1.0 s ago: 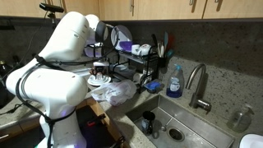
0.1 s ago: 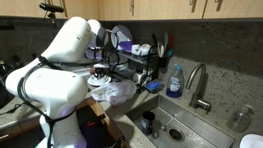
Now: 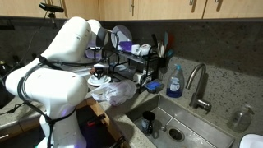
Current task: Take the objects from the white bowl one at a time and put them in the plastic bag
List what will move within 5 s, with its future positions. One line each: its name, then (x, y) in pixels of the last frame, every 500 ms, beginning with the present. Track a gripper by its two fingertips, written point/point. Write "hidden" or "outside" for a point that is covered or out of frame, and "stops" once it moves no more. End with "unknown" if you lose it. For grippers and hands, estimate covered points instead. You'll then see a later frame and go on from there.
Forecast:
small brown object: (99, 79) (100, 77) (100, 75) (100, 74) (99, 77) (97, 83) (97, 88) (99, 92) (104, 93) (111, 91) (115, 91)
gripper: (100, 81)/(99, 81) (100, 78)/(100, 78) (101, 75)/(100, 75) (101, 74)/(100, 74) (99, 76)/(99, 76) (97, 83)/(97, 83) (94, 90)/(94, 89) (99, 94)/(99, 94) (103, 94)/(103, 94) (110, 93)/(109, 93) (115, 91)/(115, 91)

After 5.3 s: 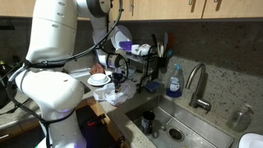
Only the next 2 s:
gripper: (116, 92)/(116, 92) (118, 95)/(118, 95) (114, 97)/(114, 95) (113, 89)/(110, 86) (111, 85)/(107, 81)

